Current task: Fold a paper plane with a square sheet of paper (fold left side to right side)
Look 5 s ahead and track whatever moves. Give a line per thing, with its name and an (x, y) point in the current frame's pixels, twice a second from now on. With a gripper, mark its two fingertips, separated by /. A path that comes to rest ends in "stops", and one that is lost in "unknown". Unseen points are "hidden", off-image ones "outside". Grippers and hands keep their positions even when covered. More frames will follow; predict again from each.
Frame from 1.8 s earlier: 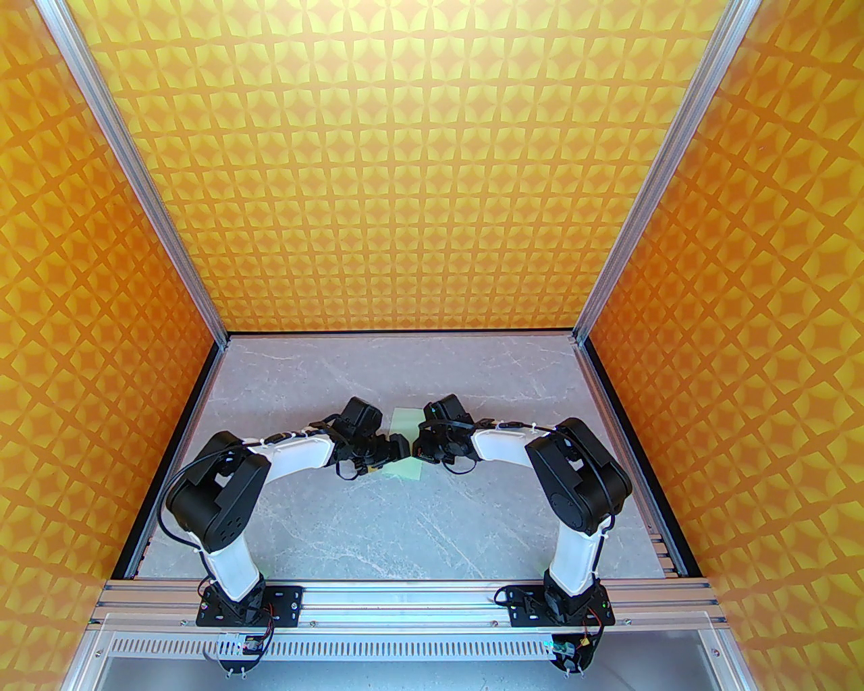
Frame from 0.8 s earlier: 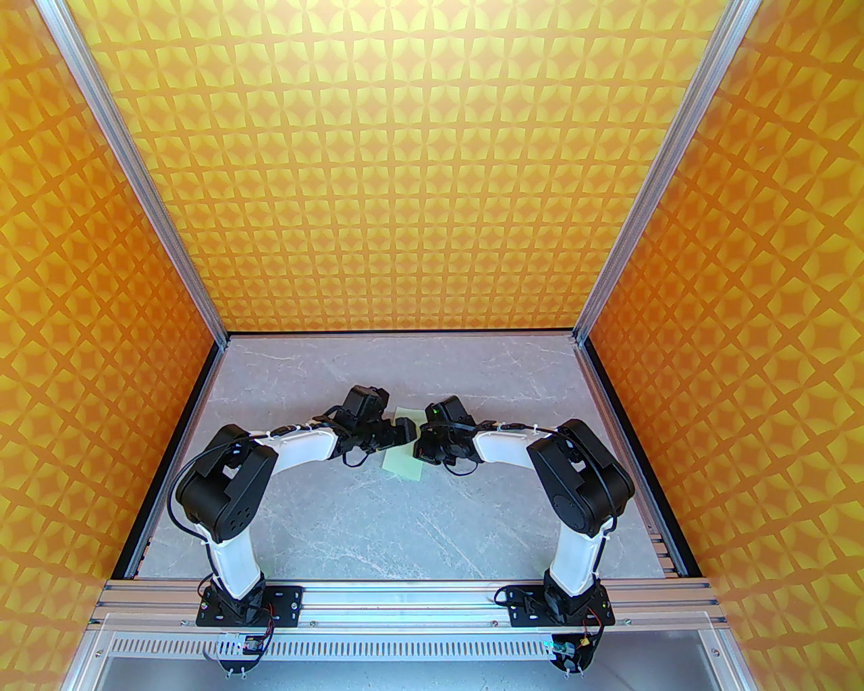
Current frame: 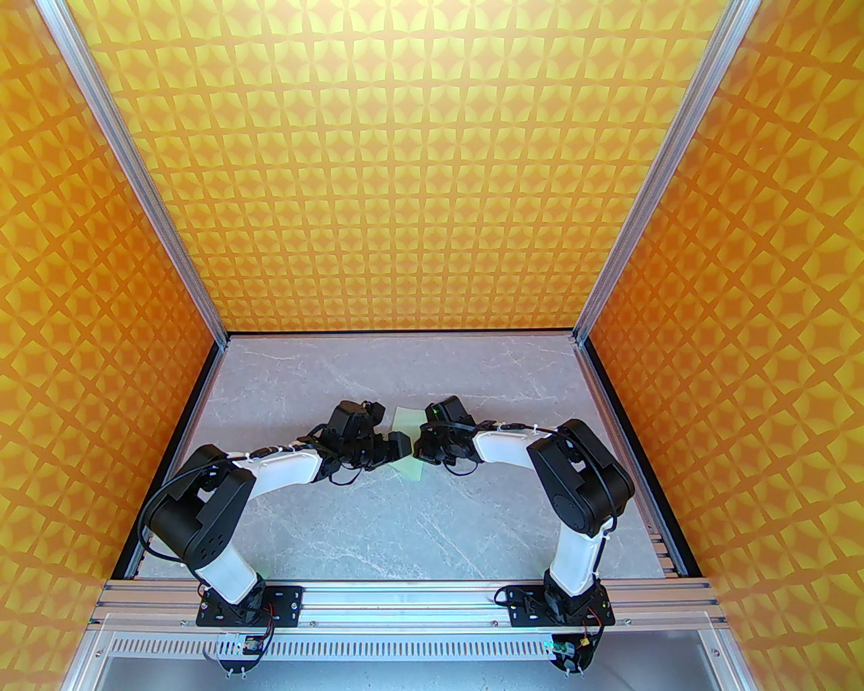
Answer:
left gripper: (406, 453)/(398, 458) (402, 459)/(391, 464) (393, 466)/(389, 468) (397, 461)/(393, 463) (401, 456)/(398, 459) (404, 452)/(401, 455) stops

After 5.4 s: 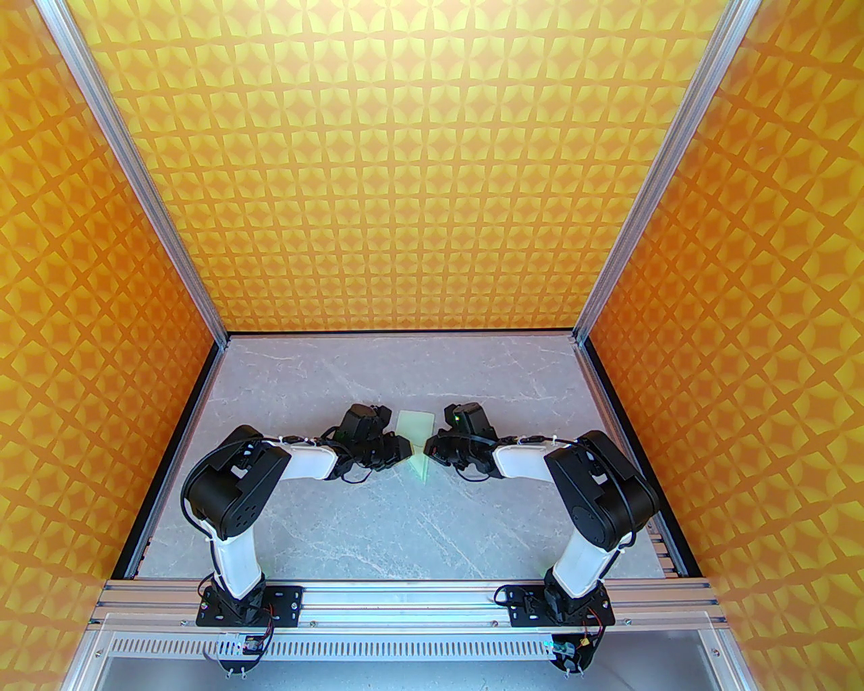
left gripper: (410, 453)/(408, 456) (414, 455)/(411, 457) (417, 458)/(414, 460) (419, 462)/(416, 464) (423, 468)/(420, 471) stops

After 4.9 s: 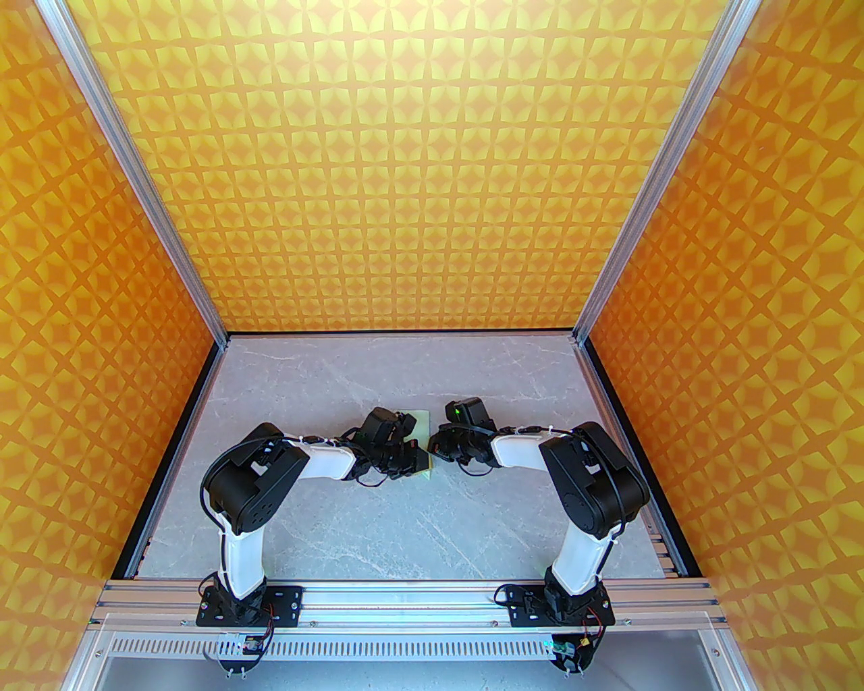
left gripper: (427, 467)/(424, 470) (426, 468)/(423, 471) (425, 469)/(423, 472) (425, 470)/(422, 472) (424, 470)/(422, 472) (424, 470)/(421, 472) (414, 458)/(409, 462) (412, 457)/(407, 462) (409, 448)/(404, 453) stops

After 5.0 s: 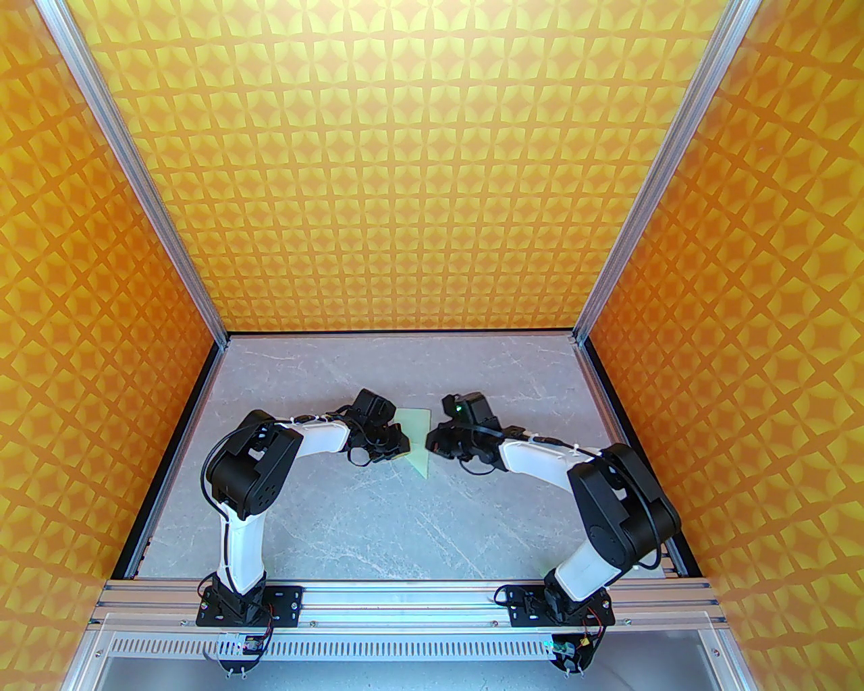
left gripper: (408, 449)/(404, 453) (408, 449)/(404, 453) (408, 449)/(404, 453) (408, 449)/(404, 453) (408, 449)/(404, 453) (408, 449)/(404, 453) (401, 444)/(397, 448) (393, 437)/(387, 442) (387, 428)/(378, 435) (393, 431)/(382, 440) (400, 438)/(390, 446)
right gripper: (427, 447)/(429, 451) (411, 463)/(415, 467) (411, 468)/(415, 472) (417, 473)/(421, 477) (425, 480)/(429, 485) (421, 470)/(425, 475) (419, 466)/(423, 471) (419, 466)/(423, 471) (423, 458)/(428, 462) stops

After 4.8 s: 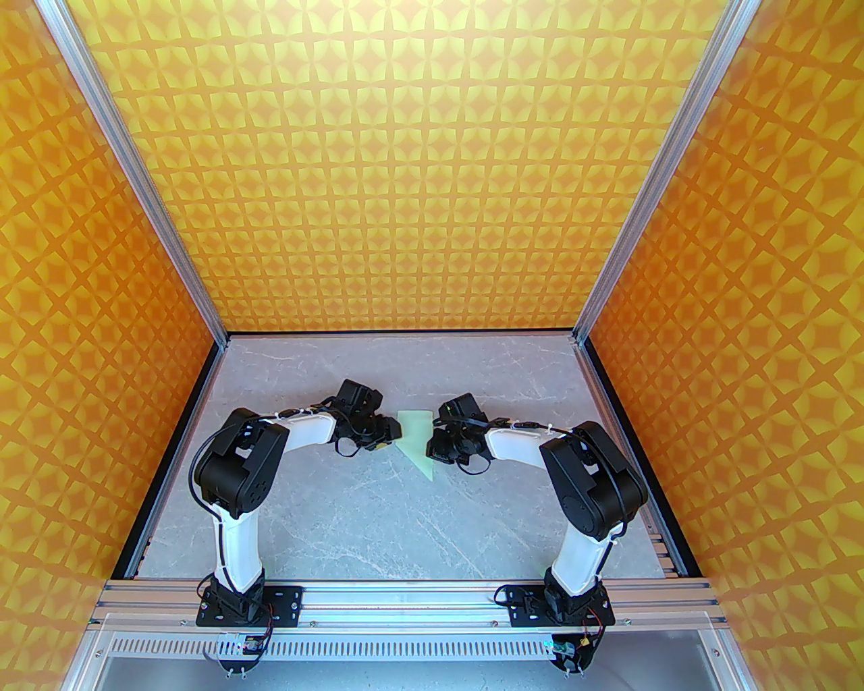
left gripper: (398, 436)/(387, 445) (403, 440)/(395, 447) (406, 443)/(401, 447) (406, 441)/(402, 444) (407, 443)/(403, 446) (409, 447)/(404, 451) stops
right gripper: (428, 455)/(432, 459) (428, 455)/(432, 459) (428, 455)/(432, 459) (425, 457)/(429, 461) (422, 459)/(426, 462) (420, 458)/(424, 462) (419, 458)/(424, 462) (419, 463)/(423, 467) (419, 471)/(423, 473) (419, 478)/(423, 481) (420, 484)/(424, 487)

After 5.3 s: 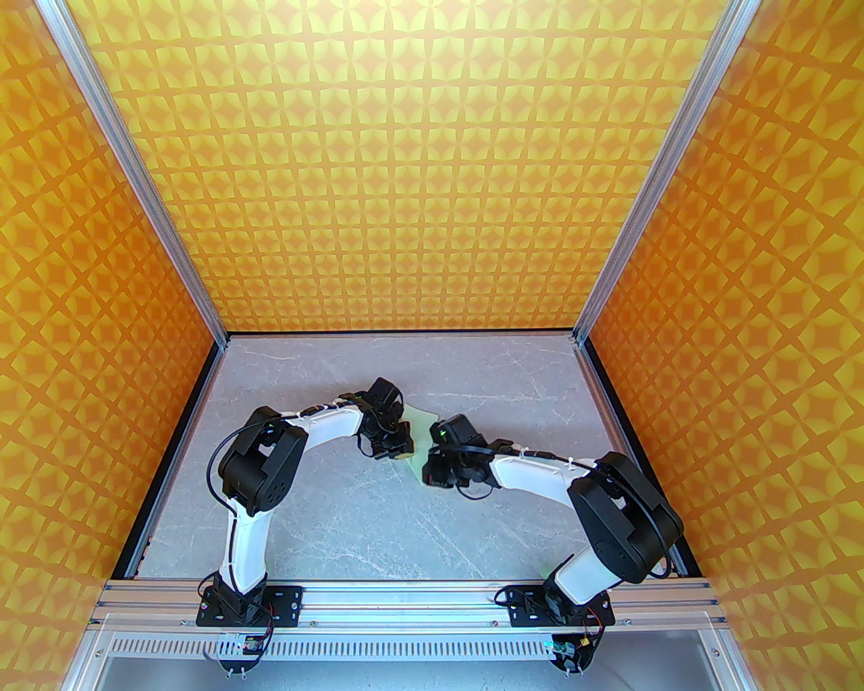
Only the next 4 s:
left gripper: (412, 452)/(406, 456) (411, 453)/(406, 457) (411, 453)/(406, 457) (412, 449)/(407, 453) (416, 440)/(407, 447) (418, 437)/(409, 444) (420, 436)/(412, 443) stops
right gripper: (424, 482)/(428, 486) (424, 472)/(428, 476) (424, 463)/(428, 467) (424, 459)/(428, 463) stops

